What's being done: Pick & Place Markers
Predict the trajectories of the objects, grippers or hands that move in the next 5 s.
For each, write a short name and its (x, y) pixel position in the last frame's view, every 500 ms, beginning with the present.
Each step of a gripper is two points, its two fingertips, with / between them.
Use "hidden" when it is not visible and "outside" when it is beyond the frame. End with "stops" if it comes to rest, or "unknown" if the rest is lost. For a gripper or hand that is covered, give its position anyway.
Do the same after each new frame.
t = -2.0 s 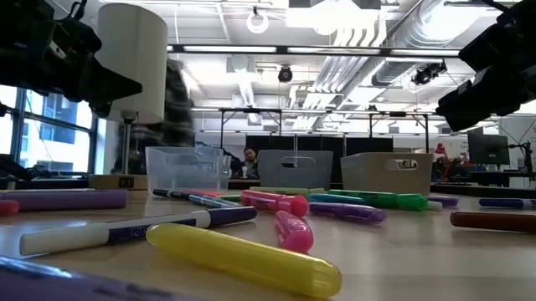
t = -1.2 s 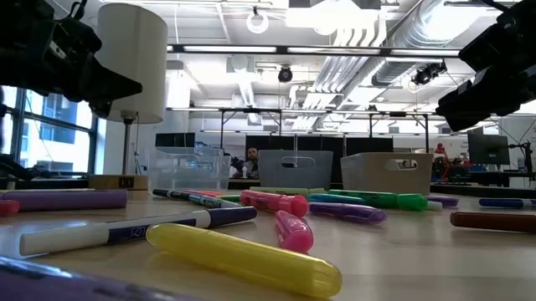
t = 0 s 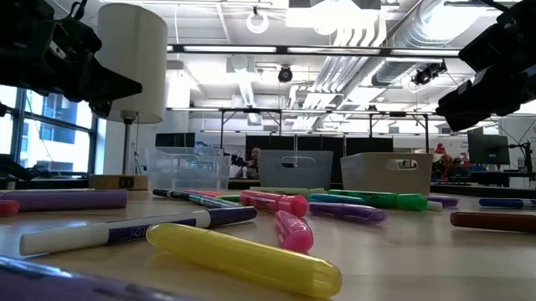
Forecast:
white marker with dark red cap: (69, 196) (69, 196) (69, 196) (69, 196) (69, 196) (69, 196) (69, 196) (69, 196) (80, 197) (89, 198) (89, 199)
robot's left gripper: (139, 90)/(139, 90) (139, 90)/(139, 90) (139, 90)/(139, 90) (139, 90)/(139, 90) (141, 73)/(141, 73) (159, 82)/(159, 82) (79, 155)/(79, 155) (92, 193)/(92, 193) (104, 195)/(104, 195) stops

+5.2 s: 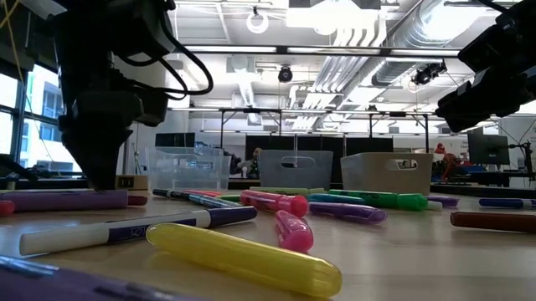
white marker with dark red cap: (89, 199) (91, 199) (93, 198) (92, 198) (92, 198) (92, 198) (90, 198) (100, 181) (133, 140) (174, 122) (198, 140)
robot's left gripper: (104, 195)/(106, 195) (95, 184)/(94, 184) (47, 182)/(39, 181) (61, 182)/(53, 182) (61, 182)/(54, 181) (59, 182)/(50, 182) (63, 204)/(55, 208) (64, 208)/(62, 209) (109, 166)/(109, 166) (184, 104)/(186, 103) (200, 142)/(204, 141)

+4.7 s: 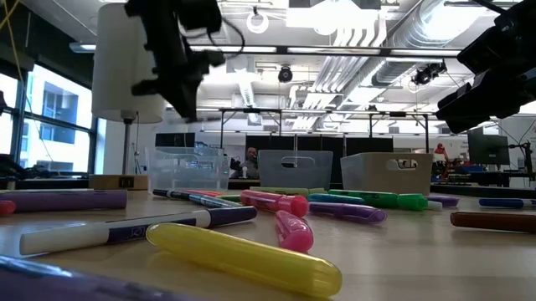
white marker with dark red cap: (193, 121) (201, 152) (198, 186) stops
purple marker: (425, 201) (425, 201) (425, 201) (425, 201) (425, 201) (425, 201) (425, 201) (425, 201) (426, 200) (427, 200) (388, 136)
robot's left gripper: (190, 123)/(192, 122) (198, 143)/(204, 141) (231, 103)/(234, 102) (253, 49)/(253, 49) (268, 57)/(268, 57) (267, 89)/(267, 89) (184, 141)/(184, 141) (133, 124)/(133, 124) (121, 103)/(121, 103) (119, 93)/(119, 93) (125, 97)/(125, 97)
robot's right gripper: (439, 116)/(439, 116) (439, 116)/(438, 116) (439, 116)/(438, 116) (437, 117)/(437, 117) (429, 113)/(428, 113) (428, 107)/(428, 108) (406, 72)/(406, 72) (402, 131)/(402, 131) (422, 195)/(416, 193) (424, 221)/(422, 220) (386, 151)/(387, 151)

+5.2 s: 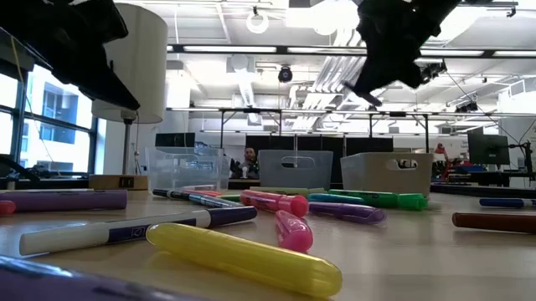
purple marker: (362, 94) (373, 133) hidden hidden hidden hidden hidden hidden hidden hidden hidden
robot's left gripper: (138, 106)/(137, 104) (164, 83)/(166, 77) (152, 68)/(155, 60) (108, 100)/(107, 94) (65, 158)/(59, 159) (72, 177)/(68, 176) (78, 176)/(76, 174) (92, 174)/(92, 173) outside outside outside
robot's right gripper: (353, 93)/(355, 95) (366, 135)/(368, 136) (378, 168)/(383, 169) (389, 138)/(392, 139) (390, 101)/(390, 101) (388, 105)/(388, 105) (394, 101)/(394, 101) (410, 94)/(410, 94) (408, 94)/(408, 94) stops

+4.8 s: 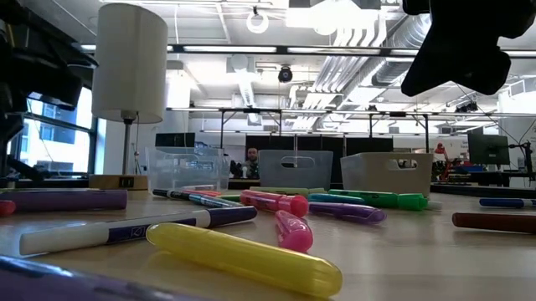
pale yellow highlighter: (40, 197) (45, 196) (78, 180) (111, 164) (204, 125) (299, 115) hidden hidden hidden hidden hidden
robot's left gripper: outside outside (32, 210)/(26, 213) (77, 194)/(75, 196) (221, 100)/(225, 97) (299, 123)/(306, 120) (299, 121)/(311, 116) (272, 74)/(273, 73) (198, 127)/(198, 127) (138, 138)/(138, 138) (148, 131)/(148, 131)
robot's right gripper: (406, 94)/(406, 94) (396, 94)/(396, 94) (366, 105)/(366, 105) (399, 177)/(399, 177) (426, 185)/(426, 185) (446, 149)/(446, 149) (471, 157)/(471, 157) (457, 149)/(457, 149) (419, 113)/(419, 113) (379, 124)/(378, 124) (364, 183)/(359, 181)

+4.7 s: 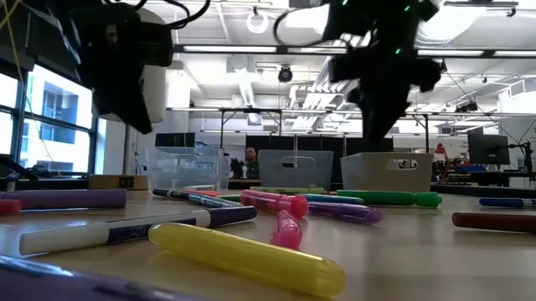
white marker with pink cap: hidden hidden hidden hidden (326, 54) hidden hidden hidden hidden (230, 82) (211, 125)
robot's left gripper: (145, 131)/(145, 131) (148, 131)/(148, 131) (154, 127)/(154, 127) (157, 125)/(157, 125) (198, 97)/(199, 93) outside outside outside (273, 2)/outside (231, 102)/(234, 100) (207, 146)/(210, 144)
robot's right gripper: (370, 152)/(366, 151) (362, 191)/(357, 189) (362, 202)/(358, 200) (364, 205)/(362, 204) (356, 138)/(356, 138) outside outside outside outside (371, 61)/(371, 69) (366, 62)/(370, 69)

